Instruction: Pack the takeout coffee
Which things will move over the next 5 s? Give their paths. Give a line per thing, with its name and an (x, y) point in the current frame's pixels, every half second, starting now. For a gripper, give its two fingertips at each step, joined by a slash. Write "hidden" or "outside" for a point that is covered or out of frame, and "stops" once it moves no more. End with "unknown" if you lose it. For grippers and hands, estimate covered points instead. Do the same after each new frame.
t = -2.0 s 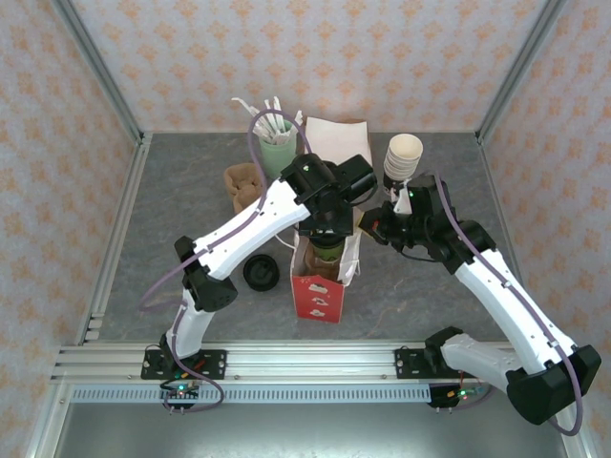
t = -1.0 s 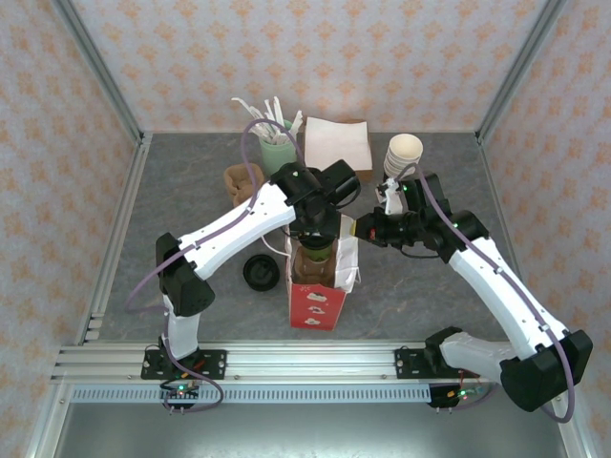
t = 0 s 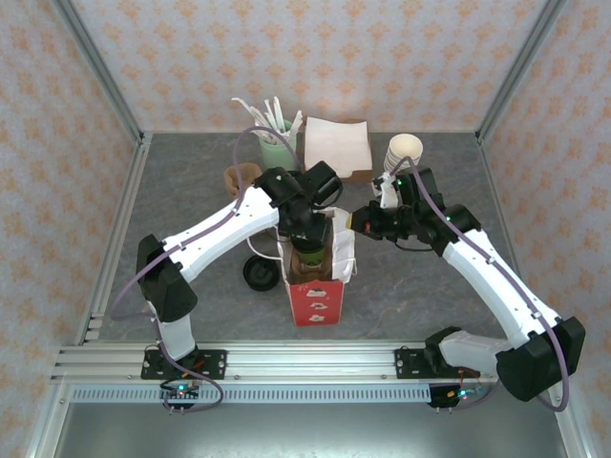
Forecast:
robot's left gripper: (297, 232)/(320, 237) (296, 226)/(317, 232) (293, 229)/(315, 234) (292, 223)/(315, 225) (295, 230)/(319, 230) (297, 233)/(321, 234) (300, 233)/(322, 235) (300, 236)/(322, 238) (302, 239)/(324, 242) stops

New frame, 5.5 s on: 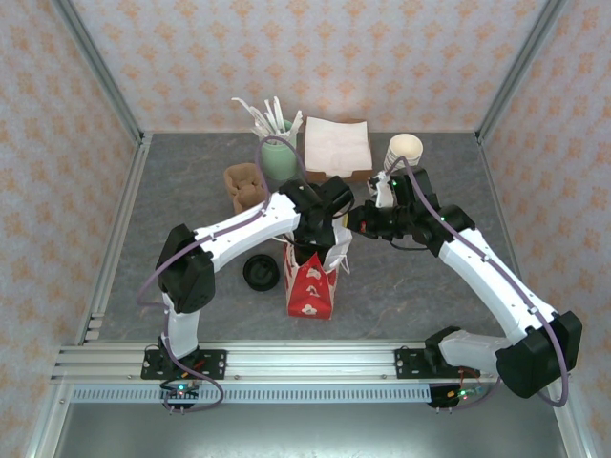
red and white paper bag: (313, 270) (310, 268) (307, 266) (309, 265) (313, 266) (324, 271) (331, 275) (335, 264) (341, 270) (328, 257) (322, 249)
green coffee cup with black lid: (312, 251) (312, 249) (312, 247) (311, 246) (310, 246) (322, 247) (332, 248) (332, 245) (331, 251) (330, 239) (329, 234)
brown pulp cup carrier: hidden hidden (307, 257) (308, 256) hidden hidden (333, 264) (334, 261) (335, 267) (326, 253) (323, 245)
robot's left gripper: (299, 237)/(326, 241) (294, 236)/(326, 241) (290, 233)/(325, 239) (292, 233)/(324, 238) (293, 233)/(323, 237) (296, 235)/(325, 240) (310, 236)/(342, 243) (315, 231)/(345, 237) (322, 234)/(348, 241) (327, 209)/(353, 216) (323, 211)/(342, 216)
robot's right gripper: (344, 224)/(344, 224) (344, 223)/(344, 223) (344, 221)/(344, 221) (345, 219)/(345, 219) (346, 219)/(346, 219) (344, 216)/(346, 217) (342, 213)/(352, 217) (352, 214)/(358, 217) (352, 213)/(359, 217) (363, 197)/(372, 202) (367, 193)/(378, 199)

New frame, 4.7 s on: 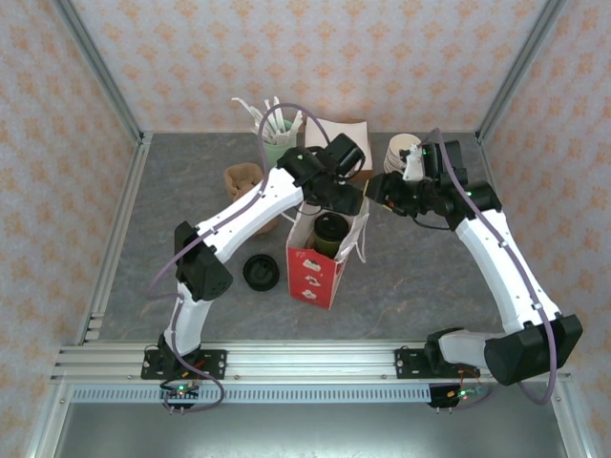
robot's left gripper: (327, 200)/(352, 206) (324, 218)/(340, 222) (325, 217)/(336, 220) (324, 222)/(333, 224) (322, 226)/(331, 228) (320, 227)/(329, 229) (319, 228)/(328, 230) (321, 223)/(332, 226) (318, 223)/(330, 226) (315, 213)/(333, 217) (287, 152)/(308, 151)
robot's right gripper: (365, 192)/(375, 198) (367, 196)/(377, 202) (366, 197)/(376, 203) (366, 198)/(376, 204) (366, 200)/(376, 206) (366, 201)/(376, 207) (366, 203)/(376, 209) (366, 203)/(376, 209) (365, 203)/(375, 209) (365, 203)/(375, 209) (359, 203)/(369, 208)

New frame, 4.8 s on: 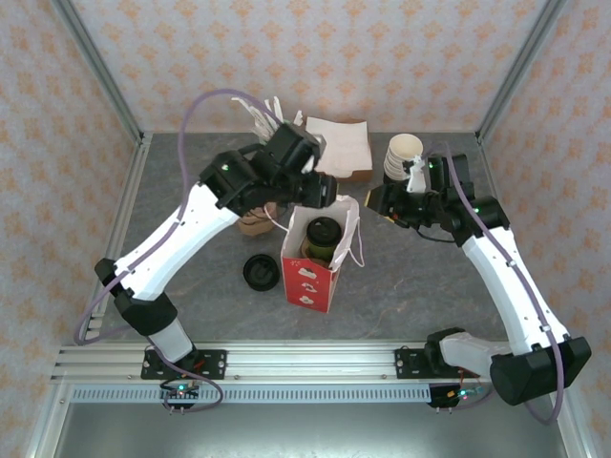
white wrapped straw: (258, 122) (258, 122) (258, 122) (259, 119) (260, 116) (261, 115) (270, 94) (290, 134) (297, 201) (288, 236) hidden
robot's left gripper: (310, 188)/(330, 190) (235, 124)/(258, 117) (223, 108)/(246, 95) (227, 107)/(241, 97) (235, 92)/(241, 88) (240, 89)/(240, 89) (253, 52)/(253, 52) (271, 95)/(272, 95) (290, 167)/(290, 167) (277, 198)/(286, 202) (258, 191)/(278, 199)
robot's right gripper: (366, 203)/(376, 209) (346, 205)/(360, 211) (346, 204)/(363, 210) (350, 205)/(368, 210) (355, 203)/(373, 208) (374, 183)/(391, 189) (379, 160)/(395, 167) (362, 139)/(376, 145) (344, 135)/(359, 139) (329, 149)/(348, 150) (322, 146)/(346, 146)

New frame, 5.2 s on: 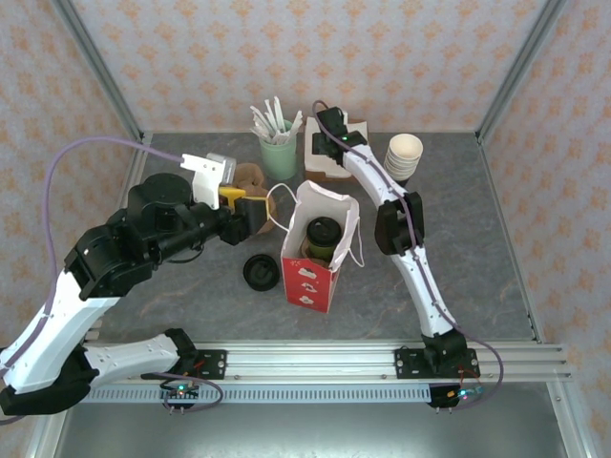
white paper napkin: (337, 146) (336, 146) (335, 146) (335, 144) (332, 107) (341, 90) (357, 99) (340, 144) (329, 193) (315, 219) (313, 225)
robot's left gripper: (246, 193)/(267, 200) (225, 202)/(246, 207) (221, 203)/(241, 207) (221, 204)/(241, 207) (226, 207)/(246, 211) (206, 207)/(230, 210) (175, 211)/(216, 209) (166, 206)/(211, 198) (170, 217)/(214, 214) (174, 228)/(217, 229) (177, 226)/(220, 230)
robot's right gripper: (321, 144)/(346, 144) (325, 147)/(350, 148) (329, 148)/(343, 149) (332, 147)/(334, 147) (335, 110)/(335, 110) (344, 75)/(345, 75) (375, 93)/(376, 93) (363, 147)/(364, 147) (346, 185)/(346, 185) (337, 223)/(337, 223) (321, 220)/(321, 220)

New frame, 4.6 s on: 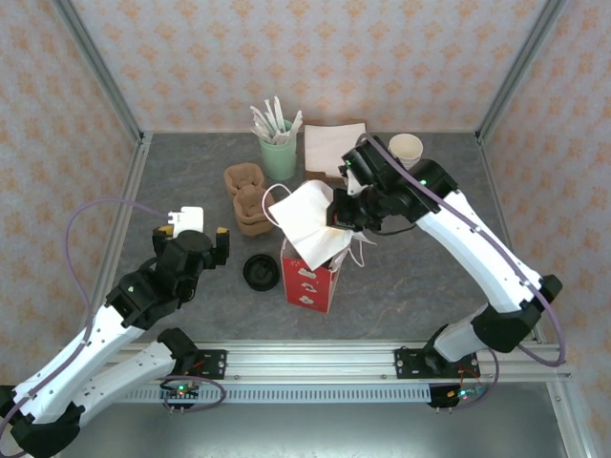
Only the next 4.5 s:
white paper napkin: (312, 223) (313, 226) (314, 228) (315, 233) (315, 238) stops
robot's left gripper: (175, 228)/(218, 230) (178, 225)/(221, 230) (183, 223)/(225, 229) (184, 220)/(226, 226) (184, 220)/(226, 226) (182, 218)/(225, 221) (160, 233)/(199, 227) (164, 240)/(200, 232) (177, 212)/(211, 207) (178, 221)/(212, 216)
robot's right gripper: (331, 223)/(331, 223) (321, 223)/(321, 223) (319, 232)/(322, 233) (310, 217)/(324, 220) (316, 226)/(323, 227) (319, 177)/(342, 178) (420, 195)/(460, 207) (436, 218)/(469, 235) (428, 210)/(460, 223) (419, 212)/(451, 222)

